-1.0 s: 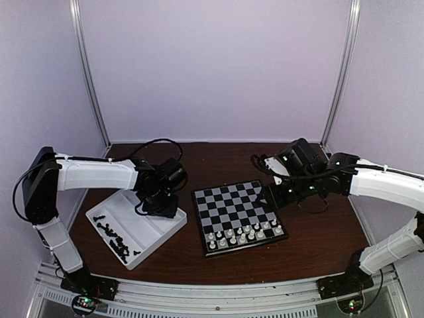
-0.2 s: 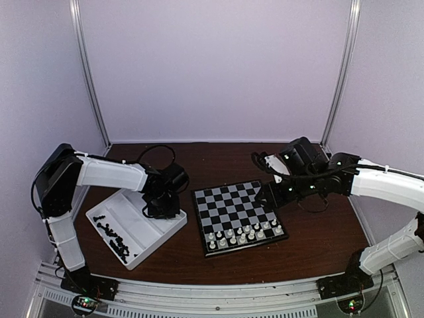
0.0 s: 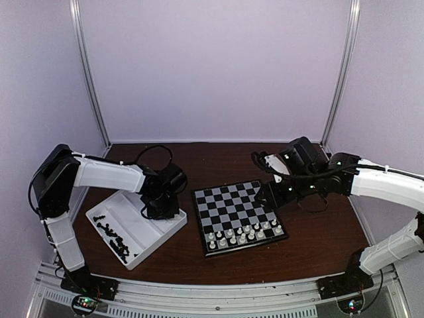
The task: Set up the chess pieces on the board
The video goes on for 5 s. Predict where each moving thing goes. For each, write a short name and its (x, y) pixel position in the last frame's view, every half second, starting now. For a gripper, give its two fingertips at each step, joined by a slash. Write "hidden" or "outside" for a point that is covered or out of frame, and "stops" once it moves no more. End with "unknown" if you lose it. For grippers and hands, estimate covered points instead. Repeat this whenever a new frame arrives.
white chess piece: hidden hidden (169, 187) (170, 187) (170, 185) (170, 183) (170, 184) (189, 184) (246, 200) (272, 216) (271, 227)
left gripper: (171, 215)/(167, 213) (169, 199)/(169, 196) (168, 189)/(170, 185) (168, 188)/(170, 184) (168, 187)/(170, 183) (169, 185)/(170, 180) (168, 188)/(170, 180) (159, 191)/(171, 176) (160, 188)/(167, 179) (158, 188)/(162, 183) (155, 190)/(159, 185)
right gripper: (255, 200)/(264, 211) (221, 198)/(229, 207) (190, 192)/(198, 201) (170, 182)/(178, 193) (170, 182)/(174, 191) (171, 183)/(172, 188) (169, 182)/(170, 186) (189, 183)/(190, 187) (246, 198)/(248, 202) (272, 214)/(275, 216) (269, 226)/(273, 227)

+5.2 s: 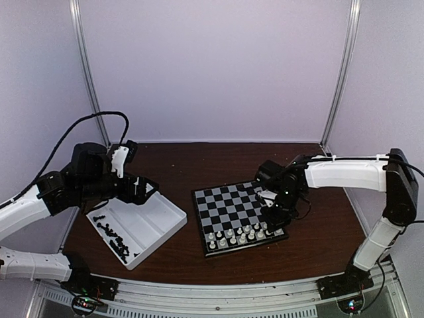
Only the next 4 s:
left gripper: (155, 190)/(159, 185) (156, 192)/(160, 187) (156, 193)/(160, 188) (156, 193)/(160, 188) (148, 197)/(153, 189) (136, 197)/(140, 180) (124, 196)/(126, 179) (124, 203)/(127, 186) (122, 202)/(124, 186)
right gripper: (267, 230)/(272, 231) (267, 231)/(272, 231) (266, 231)/(273, 231) (267, 225)/(275, 226) (289, 180)/(294, 198) (312, 177)/(315, 192) (310, 179)/(311, 193) (319, 175)/(317, 189) (317, 175)/(315, 189)

